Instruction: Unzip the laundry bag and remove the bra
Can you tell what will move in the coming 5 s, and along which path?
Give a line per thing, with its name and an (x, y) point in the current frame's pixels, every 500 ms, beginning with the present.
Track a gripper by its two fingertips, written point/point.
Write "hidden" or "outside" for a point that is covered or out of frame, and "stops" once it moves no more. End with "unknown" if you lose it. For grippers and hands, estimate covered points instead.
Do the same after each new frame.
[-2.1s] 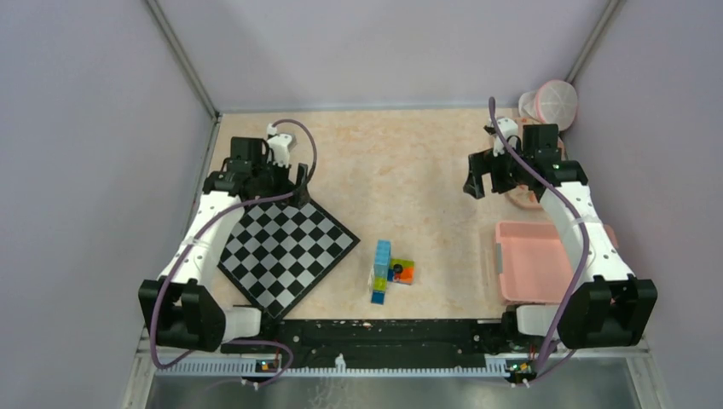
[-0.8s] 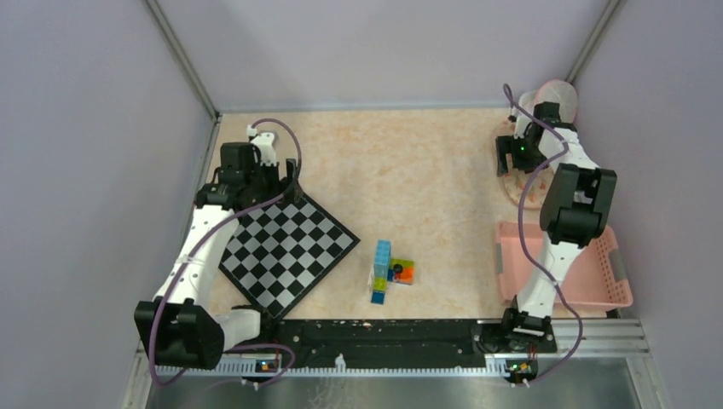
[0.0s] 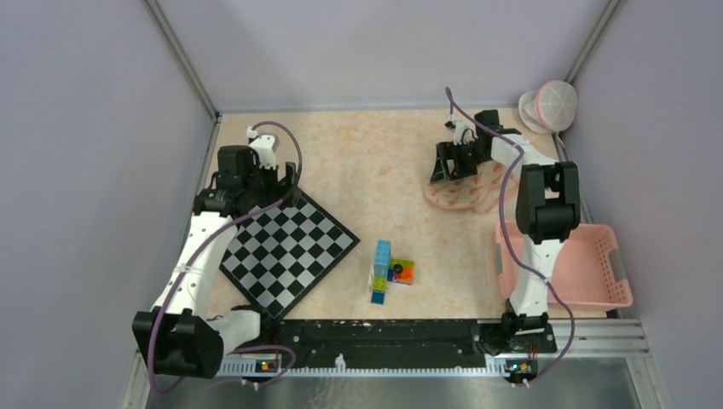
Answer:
peach patterned mesh laundry bag: (472, 183) (468, 179) (465, 174) (459, 175) (442, 174) (415, 178) (383, 185) (380, 187) stops
robot's left gripper: (268, 189)/(299, 193) (276, 185)/(304, 194) (297, 175)/(318, 189) (305, 178)/(325, 189) (306, 190)/(325, 202) (305, 193)/(324, 205) (308, 188)/(327, 202) (340, 174)/(351, 197) (385, 194)/(383, 217) (385, 202)/(383, 216) (384, 208)/(382, 221)
robot's right gripper: (432, 182)/(450, 179) (452, 151)/(472, 145) (497, 160)/(520, 162) (490, 172)/(510, 176) (460, 156)/(479, 155) (401, 164)/(416, 149) (369, 156)/(384, 137) (433, 166)/(454, 162) (431, 205)/(448, 208) (423, 204)/(438, 209) (409, 207)/(421, 212)

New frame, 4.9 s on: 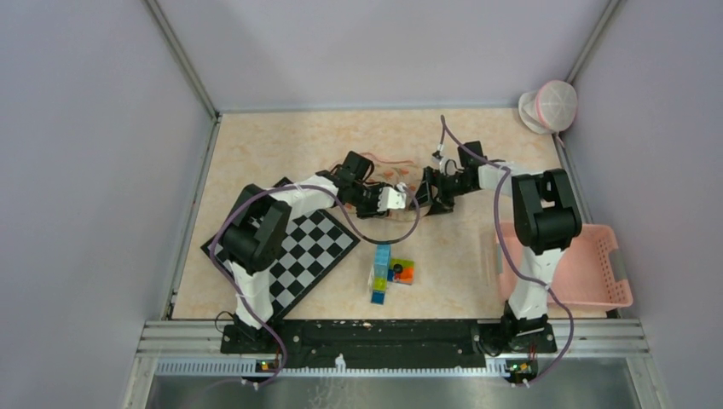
robot's left gripper: (385, 206)/(383, 218) (384, 200)/(382, 222) (389, 213)/(386, 228) (387, 213)/(387, 213) (392, 203)/(392, 203) (388, 208)/(388, 208) (391, 207)/(391, 207) (392, 209)/(392, 209) (391, 210)/(391, 210) (390, 209)/(390, 209) (377, 191)/(378, 199)
robot's right gripper: (409, 208)/(422, 214) (410, 211)/(414, 214) (408, 206)/(408, 206) (406, 203)/(409, 209) (431, 182)/(439, 186) (437, 205)/(449, 188) (427, 222)/(435, 193) (412, 222)/(414, 199) (407, 219)/(406, 205) (403, 210)/(402, 204) (401, 210)/(401, 210)

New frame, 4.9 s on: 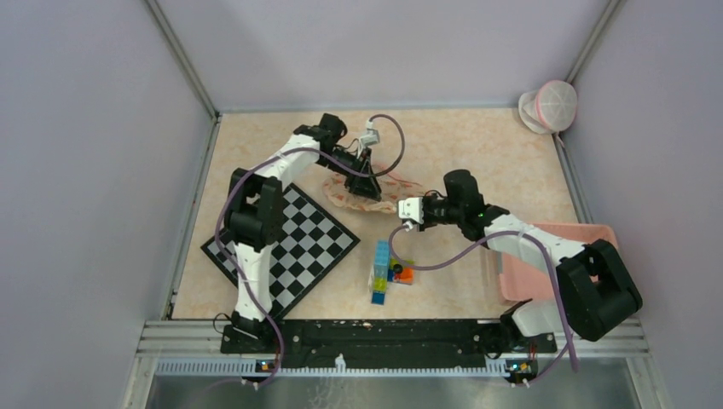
peach patterned mesh laundry bag: (374, 191) (369, 189) (365, 190) (364, 190) (364, 190) (364, 191) (364, 192) (363, 193) stops
robot's left gripper: (381, 192)/(381, 198) (356, 167)/(365, 185) (365, 185)/(375, 201) (375, 189)/(385, 205) (380, 189)/(389, 203) (381, 189)/(390, 201) (384, 191)/(392, 203) (386, 197)/(393, 207) (383, 198)/(392, 208) (381, 201)/(391, 211) (379, 205)/(389, 215)

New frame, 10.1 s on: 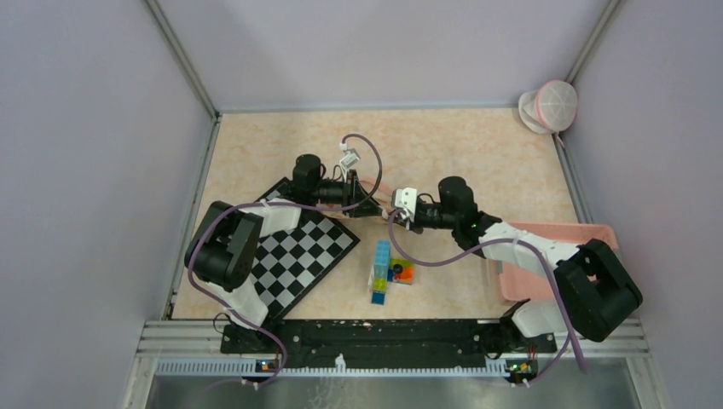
robot's left gripper: (384, 208)/(385, 213) (383, 207)/(386, 213) (381, 206)/(385, 215) (380, 204)/(385, 216) (379, 200)/(386, 214) (377, 199)/(381, 217) (375, 195)/(373, 218) (380, 209)/(378, 218) stops
robot's right gripper: (384, 217)/(384, 216) (384, 217)/(384, 216) (383, 217)/(383, 217) (383, 218)/(383, 217) (383, 217)/(383, 216) (384, 214)/(384, 213) (385, 211)/(385, 211) (385, 212)/(385, 211) (399, 213)/(402, 198) (403, 197)/(407, 192) (395, 204)/(397, 203)

